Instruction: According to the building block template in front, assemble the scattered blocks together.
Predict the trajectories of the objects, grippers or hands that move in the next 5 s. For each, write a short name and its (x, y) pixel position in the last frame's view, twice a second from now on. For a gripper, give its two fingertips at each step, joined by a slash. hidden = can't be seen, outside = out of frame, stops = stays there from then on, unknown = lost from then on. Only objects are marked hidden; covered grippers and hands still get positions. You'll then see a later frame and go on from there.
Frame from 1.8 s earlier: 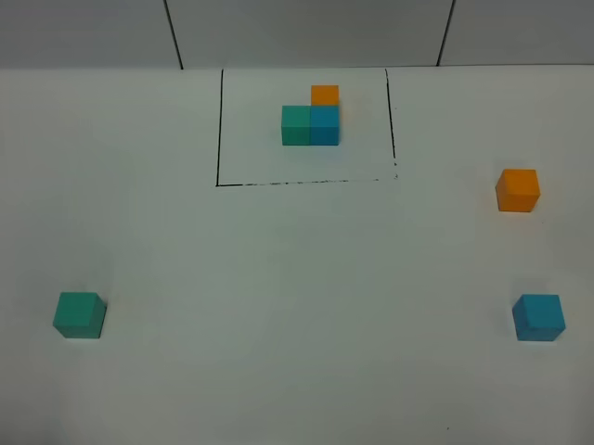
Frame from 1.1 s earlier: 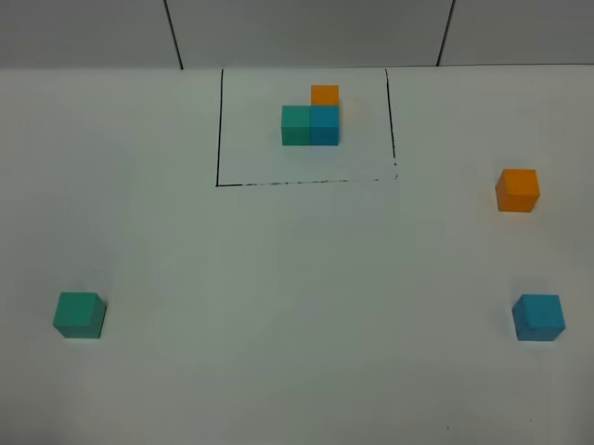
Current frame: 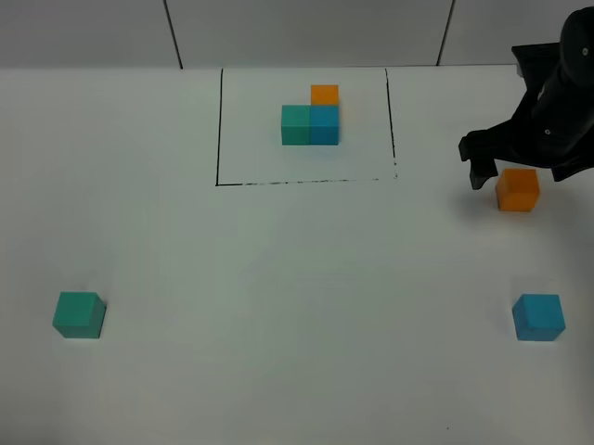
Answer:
orange cube: (518, 190) (518, 190) (518, 190) (518, 190) (507, 183) (410, 212) (351, 216) (343, 204) (346, 201) (349, 204) (352, 208)
right gripper: (476, 188)/(557, 180) (497, 175)/(576, 167) (488, 189)/(562, 182) (488, 199)/(550, 193) (485, 194)/(530, 184) (406, 229)/(416, 205) (357, 235)/(350, 206) (345, 223)/(343, 196) (347, 221)/(346, 193) (350, 224)/(350, 196) (353, 228)/(353, 200)

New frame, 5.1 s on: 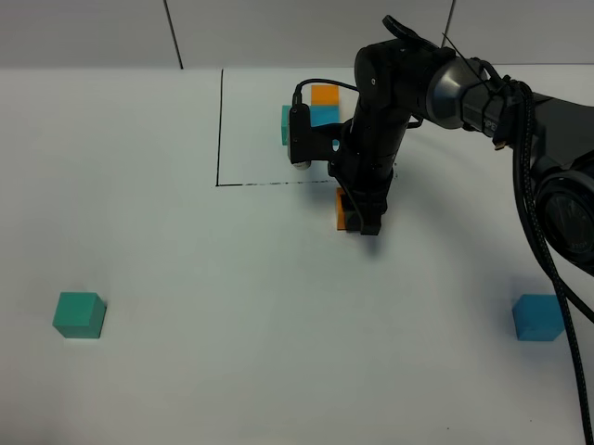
blue cube: (538, 317) (538, 317) (538, 317) (538, 317) (538, 317) (538, 317) (538, 317) (538, 317) (524, 312) (425, 289) (362, 265)
right gripper: (353, 228)/(353, 200) (353, 228)/(353, 200) (353, 235)/(353, 188) (364, 219)/(371, 170) (418, 218)/(455, 176) (469, 280)/(526, 257) (507, 329)/(579, 321) (505, 330)/(575, 326) (505, 322)/(550, 323) (405, 298)/(448, 299) (342, 275)/(383, 274)

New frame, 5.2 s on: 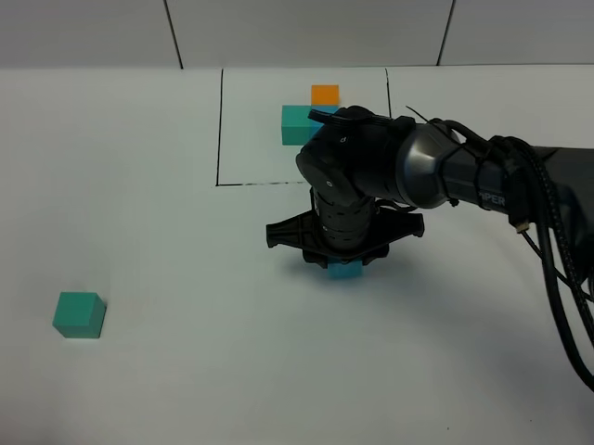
blue cube: (345, 255) (357, 246) (353, 247) (352, 244) (353, 241) (352, 239) stops
right gripper: (325, 266)/(366, 263) (338, 256)/(377, 255) (333, 258)/(372, 257) (333, 255)/(371, 254) (333, 252)/(372, 251) (333, 250)/(372, 249) (333, 248)/(372, 248) (333, 249)/(372, 249) (333, 250)/(372, 249) (333, 250)/(372, 249) (314, 250)/(381, 249)

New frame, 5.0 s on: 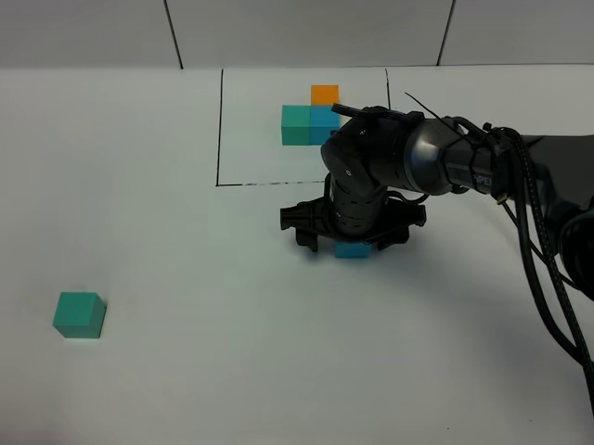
right gripper: (313, 250)/(381, 248) (313, 226)/(399, 221) (377, 202)/(468, 197) (472, 184)/(558, 179) (531, 196)/(591, 194) (575, 271)/(592, 281) outside outside outside outside outside

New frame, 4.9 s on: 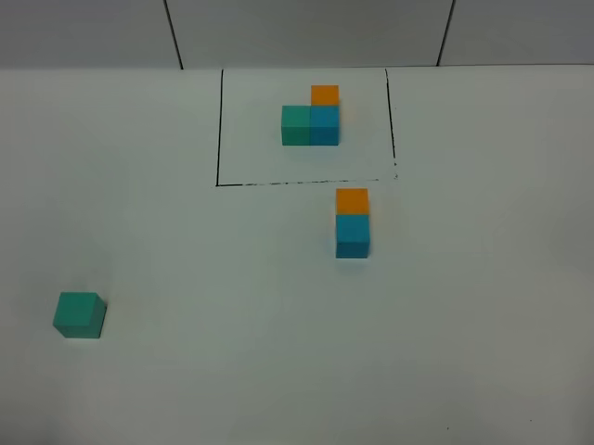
left gripper: outside outside outside outside outside outside outside outside (71, 310)/(0, 312) (81, 304)/(2, 306) (91, 299)/(9, 300)

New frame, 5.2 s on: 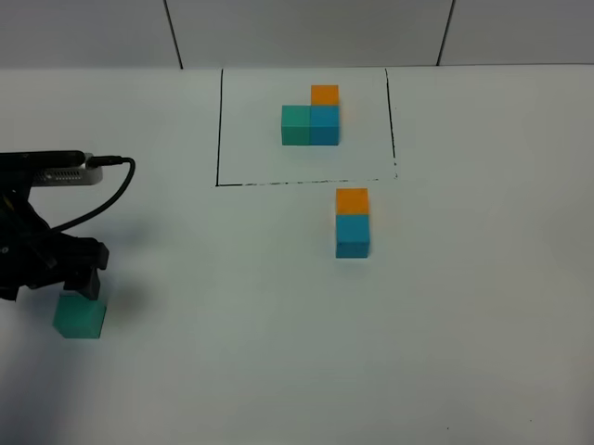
green cube: (80, 315) (80, 315) (80, 315) (76, 309) (96, 265) (176, 209) (260, 197) (297, 213) (305, 225) (307, 229) (310, 233)
left gripper: (94, 299)/(12, 299) (97, 319)/(19, 320) (100, 326)/(29, 326) (94, 320)/(40, 320) (105, 280)/(75, 266) (174, 229)/(165, 198) (256, 216)/(256, 187) (294, 231)/(296, 203) (302, 242)/(304, 214) (304, 247)/(307, 219) (307, 251)/(310, 223)

